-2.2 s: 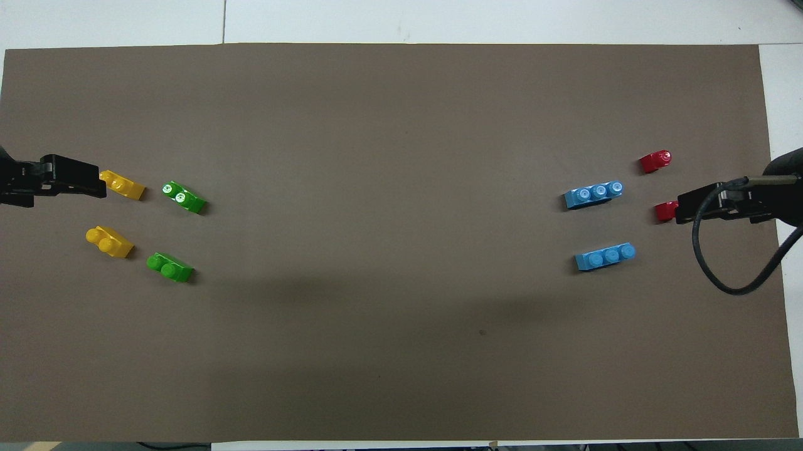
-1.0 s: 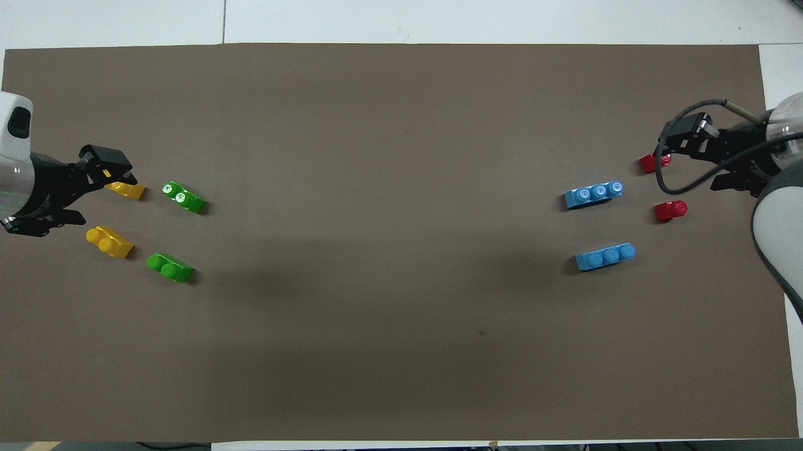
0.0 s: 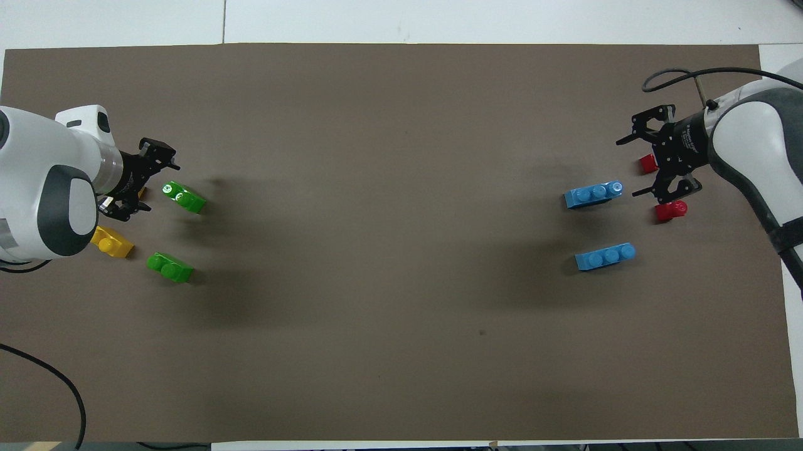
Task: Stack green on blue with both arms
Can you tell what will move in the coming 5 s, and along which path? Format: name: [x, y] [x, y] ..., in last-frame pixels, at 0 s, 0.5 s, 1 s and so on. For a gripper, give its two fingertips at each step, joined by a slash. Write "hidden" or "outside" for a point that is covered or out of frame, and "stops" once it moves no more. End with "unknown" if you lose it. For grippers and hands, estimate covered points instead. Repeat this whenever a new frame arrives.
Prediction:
green brick: [184, 197] [184, 197] [184, 197] [183, 198] [199, 176] [227, 158] [268, 160] [277, 163] [278, 163] [291, 165] [324, 175]
long blue brick: [593, 194] [593, 194] [593, 194] [593, 194] [594, 186] [580, 171] [508, 153] [431, 163] [405, 184] [399, 191] [398, 194]
robot's left gripper: [171, 166]/[145, 204] [182, 168]/[158, 205] [186, 180]/[167, 210] [181, 183]/[173, 196] [181, 163]/[174, 178] [224, 146]/[218, 164] [262, 151]/[261, 171] [267, 153]/[266, 173] [267, 153]/[266, 173] [274, 153]/[273, 172] [316, 166]/[316, 185]
robot's right gripper: [636, 190]/[621, 143] [630, 200]/[615, 158] [625, 202]/[611, 160] [616, 207]/[603, 166] [606, 198]/[599, 181] [604, 172]/[599, 156] [518, 158]/[515, 141] [446, 174]/[445, 156] [413, 194]/[413, 178] [414, 198]/[415, 183] [410, 203]/[412, 188]

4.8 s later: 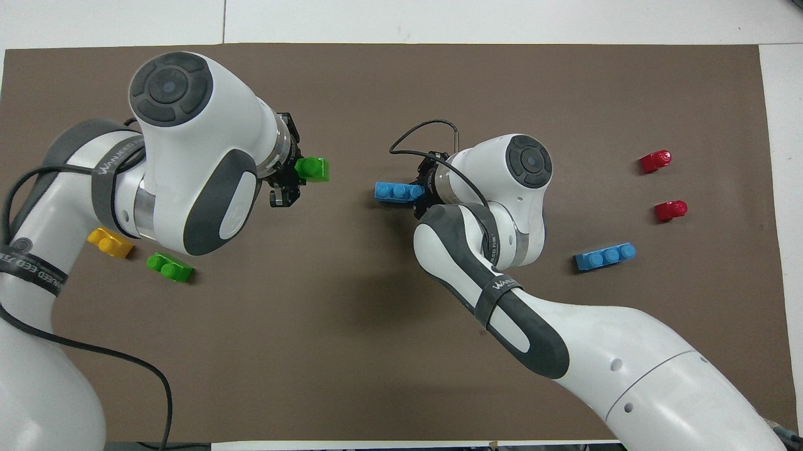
green brick: [309, 169] [344, 184] [374, 197] hidden hidden hidden hidden hidden [390, 188] stops
robot's left gripper: [299, 160]/[299, 179] [343, 180]/[343, 198] [368, 189]/[368, 206] [385, 195]/[385, 211] [380, 182]/[380, 198] [381, 178]/[380, 195] [382, 179]/[382, 196] [377, 170]/[375, 206] [346, 144]/[342, 191] [296, 130]/[289, 179] [244, 124]/[224, 169]
robot's right gripper: [412, 201]/[413, 185] [411, 202]/[413, 186] [411, 202]/[413, 186] [411, 202]/[413, 186] [411, 202]/[413, 186] [411, 202]/[413, 186] [411, 202]/[413, 186] [411, 202]/[413, 186] [416, 216]/[421, 178] [443, 209]/[446, 167] [505, 196]/[500, 155]

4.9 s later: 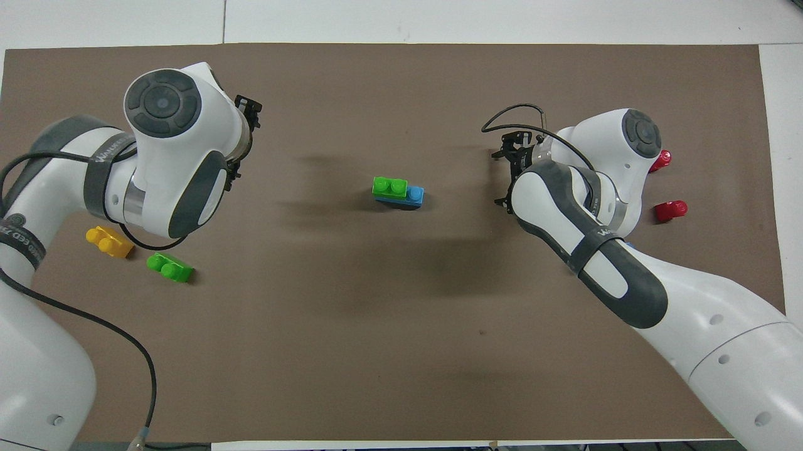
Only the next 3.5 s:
robot's left gripper: [251, 124]/[234, 170] [192, 127]/[154, 161] [159, 142]/[103, 157] [139, 163]/[75, 167] [127, 189]/[60, 192] [132, 204]/[66, 207] stops
robot's right gripper: [500, 198]/[496, 156] [546, 187]/[525, 151] [578, 173]/[543, 149] [618, 169]/[570, 153] [660, 205]/[594, 198] [739, 191]/[671, 198] [745, 190]/[677, 197] [749, 191]/[681, 198]

